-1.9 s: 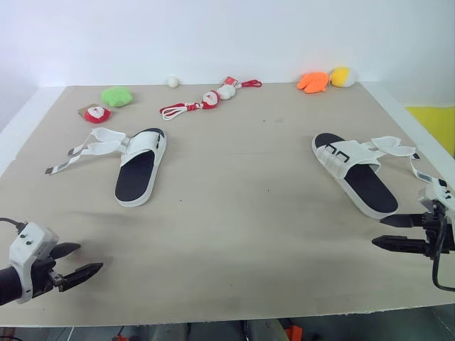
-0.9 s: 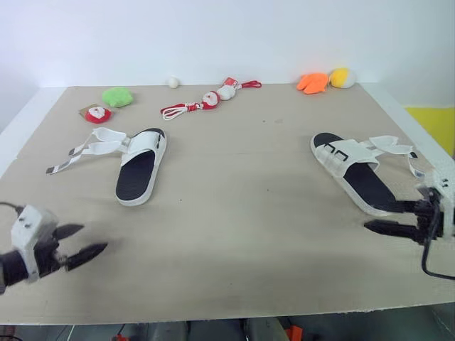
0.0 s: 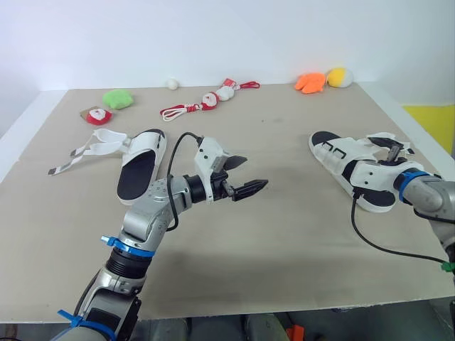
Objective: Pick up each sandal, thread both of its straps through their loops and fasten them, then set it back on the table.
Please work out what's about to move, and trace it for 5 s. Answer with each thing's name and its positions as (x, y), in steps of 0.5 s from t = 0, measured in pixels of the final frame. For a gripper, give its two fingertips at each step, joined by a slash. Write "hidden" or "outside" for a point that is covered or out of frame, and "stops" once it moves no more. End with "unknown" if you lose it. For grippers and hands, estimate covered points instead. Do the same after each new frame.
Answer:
white and black strapped sandal: (356, 168) (356, 168) (315, 163) (284, 174) (264, 191) (262, 195) stops
left gripper: (247, 159)/(268, 181) (239, 161)/(261, 183) (209, 158)/(229, 179) (187, 160)/(206, 180) (175, 165)/(193, 185) (179, 168)/(197, 188) (192, 177)/(205, 193) (211, 189)/(215, 198) (223, 199)/(222, 204) stops
right gripper: (350, 162)/(367, 139) (347, 155)/(362, 135) (313, 154)/(317, 144) (283, 168)/(282, 163) (261, 188)/(259, 185) (260, 192)/(258, 188) (266, 176)/(264, 172) (276, 146)/(273, 142) (276, 146)/(270, 130) (269, 166)/(262, 140) (268, 160)/(263, 137)

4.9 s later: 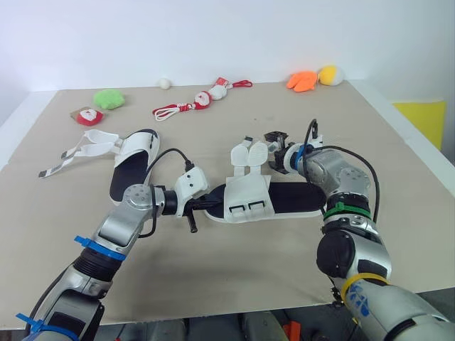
white and black strapped sandal: (262, 196) (262, 196) (262, 196) (263, 197) (263, 200) (265, 202) (267, 203) (269, 204) (269, 205) (270, 200) (274, 201)
left gripper: (222, 201)/(220, 206) (222, 201)/(220, 206) (223, 201)/(221, 206) (223, 201)/(222, 206) (223, 202)/(221, 207) (224, 203)/(222, 208) (225, 205)/(224, 210) (226, 207)/(225, 212) (227, 207)/(225, 212) stops
right gripper: (269, 163)/(264, 136) (263, 147)/(261, 142) (235, 162)/(233, 159) (223, 185)/(222, 183) (234, 210)/(229, 203) (239, 221)/(230, 209) (240, 232)/(231, 227) (241, 243)/(232, 245) (221, 242)/(218, 242) (235, 198)/(232, 198) (253, 183)/(250, 183)

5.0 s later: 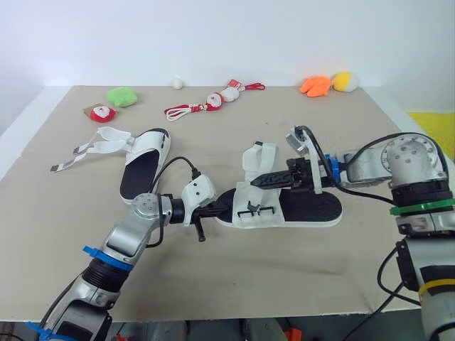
white and black strapped sandal: (274, 201) (274, 201) (274, 202) (276, 204) (279, 209) (281, 212) (281, 212) (283, 219) stops
right gripper: (253, 183)/(250, 183) (262, 179)/(259, 179) (263, 185)/(260, 185) (263, 188)/(260, 189) (263, 193)/(261, 193) (264, 194)/(261, 195) (264, 194)/(261, 195) (265, 204)/(262, 205) (265, 205)/(263, 206) (263, 199)/(260, 200) (258, 196)/(254, 197)

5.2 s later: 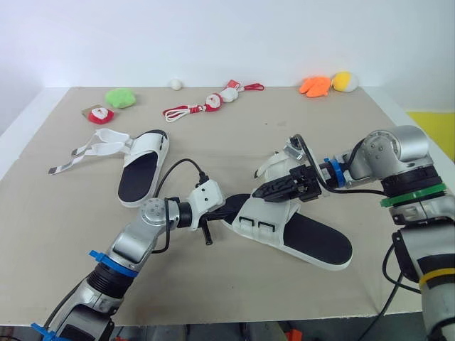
right gripper: (256, 194)/(252, 195) (249, 160)/(245, 159) (270, 166)/(251, 155) (276, 168)/(256, 153) (284, 171)/(265, 154) (295, 173)/(276, 157) (306, 174)/(287, 161) (295, 176)/(281, 167) (270, 179)/(264, 175) (261, 213)/(256, 201) (283, 266)/(273, 216)

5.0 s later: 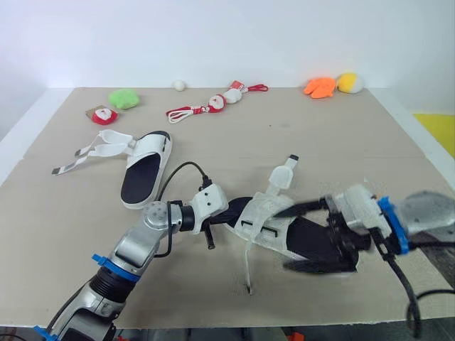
white and black strapped sandal: (285, 230) (285, 230) (285, 230) (286, 231) (286, 231) (286, 230) (287, 229) (288, 230) (289, 234) (291, 238) (293, 241)
right gripper: (283, 266)/(273, 216) (282, 266)/(272, 289) (250, 254)/(230, 265) (249, 256)/(241, 260) (252, 243)/(247, 245) (255, 226)/(251, 227) (259, 209)/(255, 210) (261, 197)/(259, 197) (260, 205)/(258, 205) (259, 212)/(257, 212) (266, 222)/(263, 223)

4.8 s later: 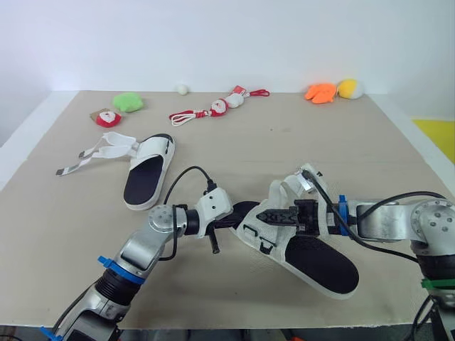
white and black strapped sandal: (292, 241) (293, 241) (294, 242) (293, 231) (291, 218) (291, 218) (291, 218) (291, 218) (291, 221) (291, 223) (292, 225)
right gripper: (259, 216)/(256, 216) (278, 232)/(275, 234) (297, 247)/(294, 253) (293, 218)/(290, 219) (304, 201)/(301, 202) (289, 259)/(284, 275) (277, 247)/(269, 261) (274, 247)/(269, 252) (274, 277)/(271, 280) (291, 285)/(293, 314) (304, 271)/(300, 268)

